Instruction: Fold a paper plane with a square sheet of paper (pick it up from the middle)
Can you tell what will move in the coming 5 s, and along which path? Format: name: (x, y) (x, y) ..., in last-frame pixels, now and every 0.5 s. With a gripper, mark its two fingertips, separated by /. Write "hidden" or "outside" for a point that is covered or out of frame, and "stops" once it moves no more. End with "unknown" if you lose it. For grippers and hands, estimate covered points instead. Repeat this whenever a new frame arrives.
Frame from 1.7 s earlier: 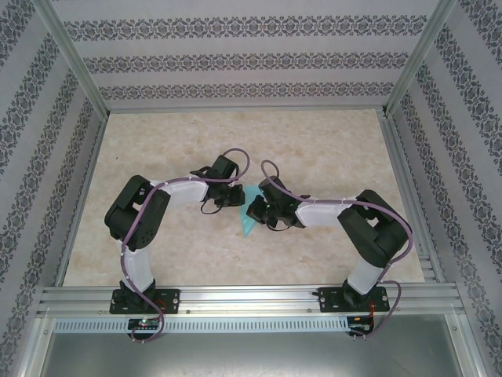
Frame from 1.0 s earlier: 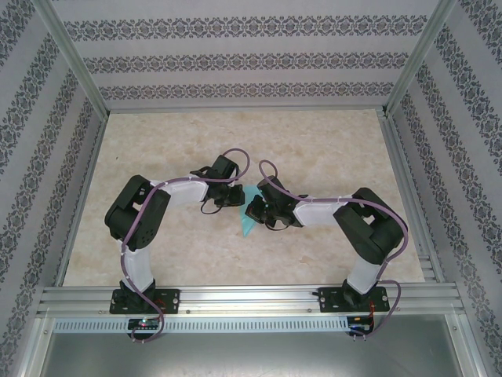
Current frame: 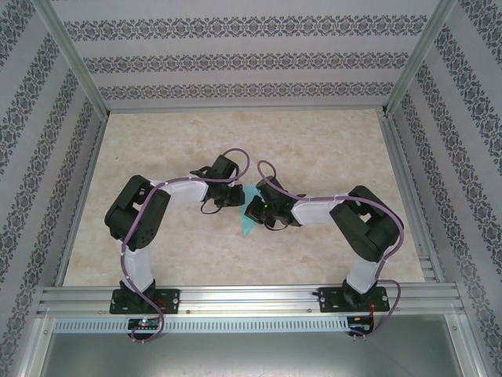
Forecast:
robot's left gripper: (239, 202)/(241, 202) (239, 202)/(241, 202) (226, 193)/(230, 192) (222, 192)/(225, 191) (234, 203)/(235, 203) (242, 216)/(242, 216) stops
robot's right gripper: (247, 215)/(247, 215) (247, 215)/(248, 215) (243, 212)/(249, 216) (242, 211)/(248, 216) (247, 216)/(247, 216) (247, 216)/(247, 216) (247, 216)/(247, 216) (247, 216)/(247, 216) (245, 213)/(245, 213) (243, 228)/(243, 228) (244, 231)/(244, 231)

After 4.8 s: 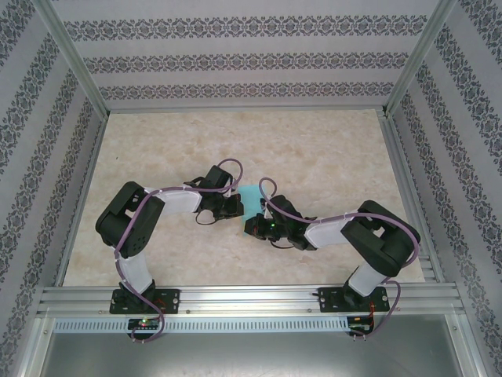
robot's left gripper: (242, 215)/(242, 215) (242, 215)/(242, 215) (241, 215)/(242, 215) (242, 214)/(242, 214) (241, 215)/(243, 214) (238, 224)/(246, 223) (242, 225)/(248, 225) (244, 227)/(246, 227) (243, 228)/(245, 228) (240, 226)/(244, 226) (250, 225)/(252, 225)
robot's right gripper: (243, 229)/(243, 229) (245, 233)/(245, 233) (246, 231)/(246, 231) (253, 213)/(253, 213) (259, 215)/(259, 215) stops

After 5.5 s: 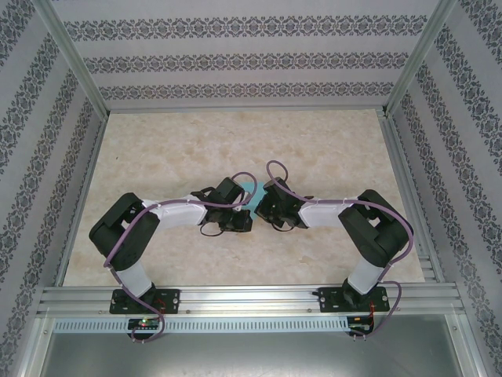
robot's right gripper: (259, 213)/(259, 213) (258, 213)/(258, 213) (258, 212)/(258, 212) (258, 212)/(258, 212) (258, 212)/(258, 212) (258, 212)/(258, 212) (258, 212)/(258, 212) (258, 212)/(258, 212) (249, 209)/(249, 209) (245, 218)/(245, 218) (252, 215)/(252, 215)

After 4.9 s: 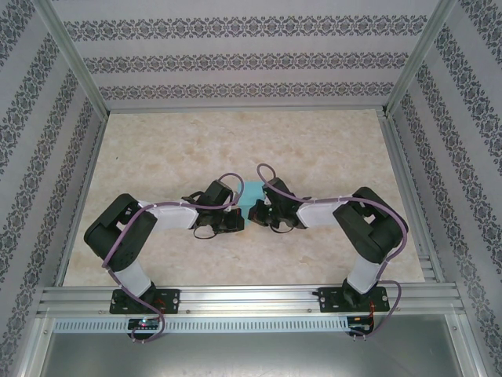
folded turquoise paper: (250, 201) (250, 201) (250, 201) (250, 201) (250, 201) (250, 201) (249, 202) (249, 202) (249, 202) (252, 209) (252, 212)
robot's right gripper: (250, 218)/(250, 218) (259, 204)/(259, 204) (253, 202)/(253, 202) (251, 213)/(251, 213) (260, 200)/(260, 200) (251, 214)/(251, 214) (250, 213)/(250, 213) (250, 213)/(250, 213) (251, 213)/(251, 213) (250, 226)/(250, 226) (269, 211)/(278, 218)

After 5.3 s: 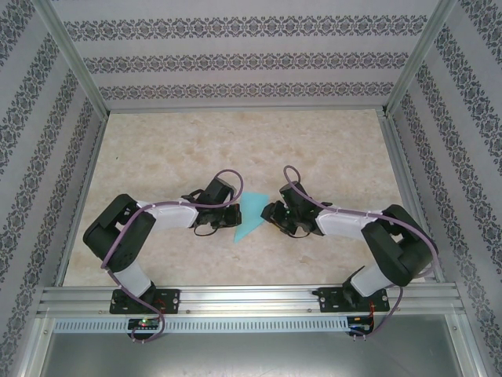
folded turquoise paper: (252, 212) (252, 212) (253, 210) (260, 202) (265, 201) (262, 206) (261, 207) (260, 209) stops
robot's left gripper: (239, 221)/(239, 221) (239, 220)/(239, 220) (239, 220)/(239, 220) (233, 207)/(244, 206) (235, 196)/(251, 203) (243, 207)/(251, 216) (249, 211)/(250, 213) (250, 213)/(250, 213) (250, 216)/(250, 216) stops
robot's right gripper: (263, 217)/(272, 223) (258, 216)/(264, 221) (257, 217)/(258, 218) (262, 201)/(262, 201) (265, 197)/(265, 197) (261, 203)/(261, 203) (259, 203)/(259, 203) (260, 192)/(272, 204) (259, 204)/(268, 209) (255, 209)/(264, 214) (253, 209)/(262, 214)

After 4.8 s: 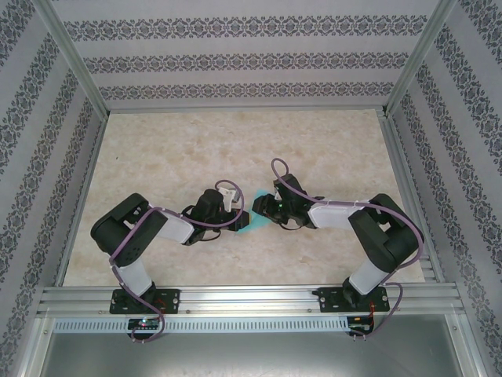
robot's left gripper: (250, 218)/(251, 218) (250, 217)/(250, 217) (250, 219)/(254, 218) (242, 211)/(247, 211) (248, 218)/(250, 218) (248, 221)/(250, 221) (247, 223)/(248, 223) (246, 214)/(246, 214) stops

